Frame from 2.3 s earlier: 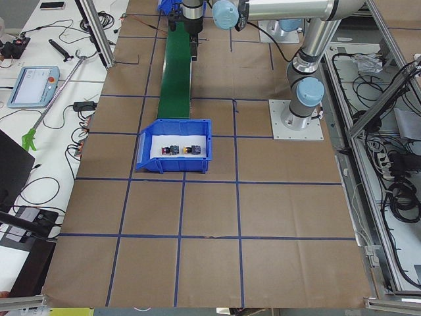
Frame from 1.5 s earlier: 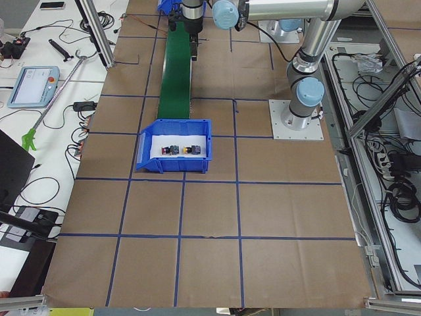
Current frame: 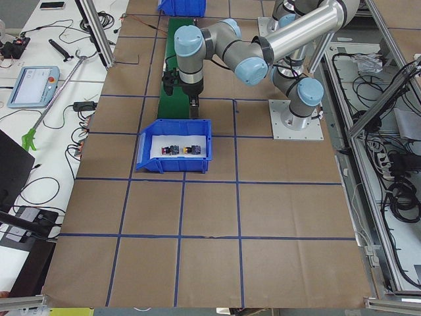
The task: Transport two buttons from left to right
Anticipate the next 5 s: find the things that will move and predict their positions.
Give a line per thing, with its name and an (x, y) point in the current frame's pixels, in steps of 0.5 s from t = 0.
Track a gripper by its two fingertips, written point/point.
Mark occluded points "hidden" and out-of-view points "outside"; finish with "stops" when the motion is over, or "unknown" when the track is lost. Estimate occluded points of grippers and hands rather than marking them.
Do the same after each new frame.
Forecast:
yellow push button: (192, 150) (192, 150) (192, 150) (192, 150) (192, 150) (192, 150) (192, 148) (190, 138) (188, 129) (185, 117) (181, 104)
robot's left gripper: (194, 113)/(193, 96) (190, 132)/(190, 114) (189, 147)/(189, 130) (191, 153)/(191, 136) (190, 157)/(190, 140) (190, 158)/(190, 142) (189, 154)/(189, 146) (184, 144)/(184, 138) (184, 132)/(184, 125) (177, 114)/(177, 108) (176, 92)/(176, 87)

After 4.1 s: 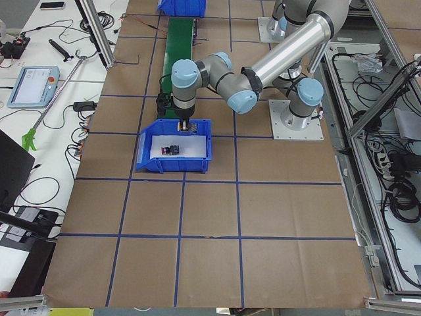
yellow push button: (188, 127) (185, 114) (181, 102) (178, 93) (177, 94) (176, 93) (176, 91) (176, 87) (176, 84) (176, 81) (176, 77)
robot's left gripper: (184, 131)/(184, 124) (176, 109)/(176, 103) (177, 91)/(176, 86) (177, 96)/(176, 91) (174, 98)/(174, 93) (171, 99)/(170, 88) (170, 90)/(169, 76) (168, 82)/(167, 67) (165, 109)/(166, 93) (169, 133)/(170, 115) (168, 149)/(170, 131)

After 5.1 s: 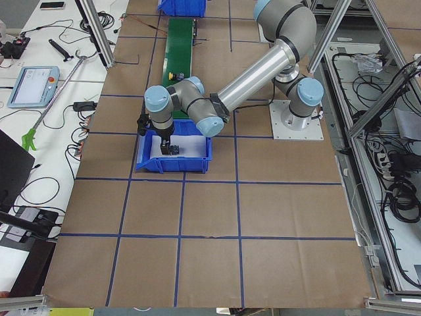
yellow push button: (176, 76) (177, 73) (177, 70) (177, 67) (177, 64) (178, 62) (178, 59) (178, 56) hidden hidden hidden
red push button: (170, 150) (170, 150) (170, 150) (170, 150) (169, 145) (167, 140) (168, 117) (169, 92) (172, 96) (175, 100) (175, 100)
robot's left gripper: (167, 151)/(169, 134) (170, 155)/(172, 138) (172, 158)/(174, 141) (170, 158)/(172, 143) (168, 153)/(169, 145) (166, 145)/(167, 137) (168, 129)/(170, 120) (167, 102)/(168, 95) (173, 94)/(174, 87) (175, 103)/(176, 97) (175, 107)/(176, 100)
robot's right gripper: outside outside outside outside outside outside outside (210, 1)/outside (208, 3)/outside (201, 8)/outside (198, 13)/(198, 4)

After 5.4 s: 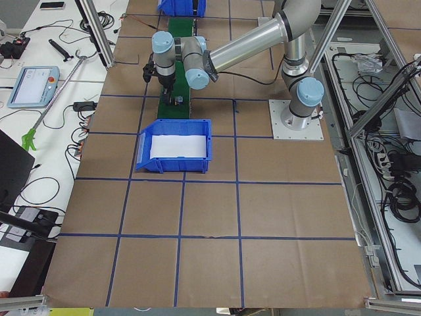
red push button: (174, 100) (175, 97) (175, 93) (176, 90) (176, 87) (176, 84) (176, 80) (176, 77) (177, 74) (177, 71) (177, 69)
robot's left gripper: (169, 105)/(172, 91) (181, 81)/(183, 67) (200, 63)/(200, 49) (200, 62)/(201, 48) stops
robot's right gripper: (196, 14)/(197, 6) (190, 18)/(192, 10) (181, 21)/(183, 14) (179, 29)/(181, 22) (179, 31)/(181, 24) (181, 35)/(183, 29) (182, 33)/(183, 29) (181, 16)/(181, 11) outside outside outside

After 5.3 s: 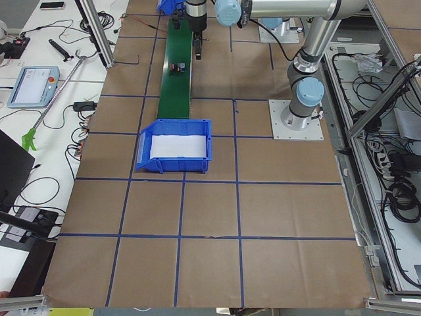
red push button: (178, 67) (178, 65) (178, 62) (178, 60) (178, 57) (178, 54) (178, 51) (179, 49) (179, 47) (179, 45) (179, 43)
robot's right gripper: outside outside (194, 0)/outside (194, 1)/outside (191, 0)/outside outside outside outside outside (183, 3)/outside (184, 4)/outside

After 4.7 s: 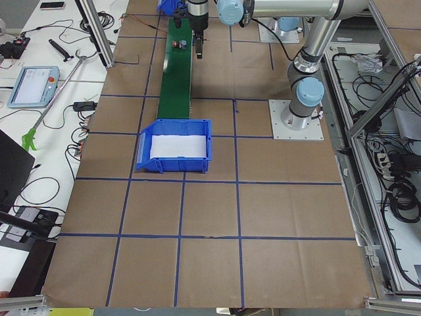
red push button: (179, 45) (179, 42) (180, 39) (180, 36) (180, 34) (180, 32) (180, 30) (181, 28) (181, 26) hidden hidden
robot's right gripper: (183, 3)/outside (184, 5)/outside (186, 9)/(185, 1) (185, 16)/(185, 8) (181, 20)/(181, 12) (180, 23)/(181, 15) (181, 25)/(182, 17) (182, 30)/(183, 22) (183, 30)/(184, 25) (179, 15)/(180, 11) outside

